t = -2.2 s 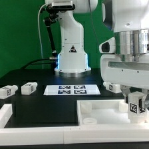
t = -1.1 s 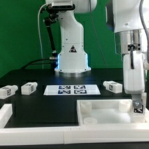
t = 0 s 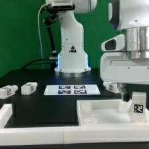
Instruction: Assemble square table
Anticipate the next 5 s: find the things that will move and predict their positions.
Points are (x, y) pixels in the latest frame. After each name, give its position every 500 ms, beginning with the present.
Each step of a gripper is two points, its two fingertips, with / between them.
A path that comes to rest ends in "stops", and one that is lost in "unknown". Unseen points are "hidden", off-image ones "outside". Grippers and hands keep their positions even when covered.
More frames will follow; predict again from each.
white table leg: (139, 109) (136, 109) (132, 108) stops
white square tabletop: (113, 114) (112, 114) (108, 112) stops
gripper: (129, 101)/outside (132, 103)/(147, 105) (127, 102)/(140, 105) (126, 102)/(142, 105) (125, 84)/outside (125, 86)/outside (127, 86)/outside (134, 80)/outside (133, 81)/outside (127, 79)/outside (121, 83)/(140, 81)

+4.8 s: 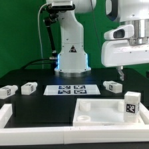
white table leg: (113, 87) (113, 87) (113, 87) (113, 87) (113, 87) (113, 87) (113, 87) (111, 87) (111, 82) (108, 71) (106, 64)
gripper: (127, 80)/(148, 78) (116, 84)/(132, 81) (116, 85)/(131, 81) (110, 85)/(123, 81) (112, 85)/(127, 83) (111, 87)/(126, 85) (109, 88)/(123, 86) (112, 87)/(118, 87) (111, 87)/(117, 87) (109, 65)/(117, 65) (105, 62)/(113, 62)

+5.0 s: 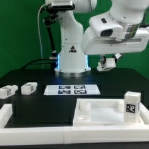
white table leg: (106, 64) (104, 63) (103, 67) (98, 69) (94, 70) (91, 71) (78, 74) (77, 78) (70, 80) (75, 83) (71, 85)
gripper: (105, 62)/(113, 62) (100, 57)/(110, 56) (98, 59)/(108, 58) (93, 61)/(103, 61) (93, 61)/(103, 61) (85, 63)/(96, 62) (70, 67)/(83, 66) (70, 69)/(82, 68) (69, 69)/(81, 69) (65, 74)/(78, 73) (68, 72)/(81, 72)

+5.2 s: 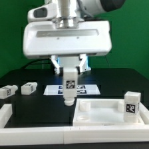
white table leg: (132, 108) (132, 108) (132, 108) (134, 108) (136, 107) (136, 108) (136, 108) (136, 108) (136, 108) (136, 108) (137, 108)
white table leg: (70, 85) (74, 88) (80, 96) (83, 101) (86, 106) (88, 107) stops
white square tabletop: (108, 113) (108, 113) (108, 113) (110, 113) (112, 112) stops
gripper: (61, 77)/(74, 76) (67, 80)/(80, 78) (72, 87)/(85, 86) (76, 94)/(88, 92) (79, 97)/(92, 96) (72, 98)/(98, 95) (71, 98)/(99, 95) (78, 98)/(105, 94) (74, 101)/(101, 98) (74, 102)/(101, 98) (77, 102)/(97, 100)

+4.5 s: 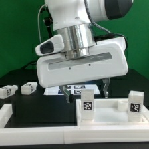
white table leg: (136, 108) (137, 108) (138, 108) stops
white table leg: (88, 107) (88, 107) (89, 107) (91, 108) stops
gripper: (74, 102)/(101, 98) (77, 102)/(97, 100) (81, 102)/(91, 102) (87, 102)/(89, 104) (86, 101)/(94, 105) (81, 101)/(104, 103) (79, 104)/(103, 102) (84, 103)/(96, 103) (86, 102)/(90, 105) (87, 101)/(95, 106) (80, 101)/(105, 104)

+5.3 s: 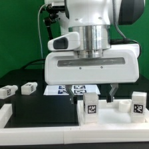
gripper: (78, 103)/(107, 102) (83, 103)/(102, 102) (83, 103)/(95, 104) (88, 101)/(92, 105) (90, 100)/(91, 105) (84, 99)/(106, 106) (80, 103)/(107, 107) (86, 104)/(97, 107) (87, 104)/(92, 107) (91, 104)/(89, 107) (92, 103)/(88, 109)

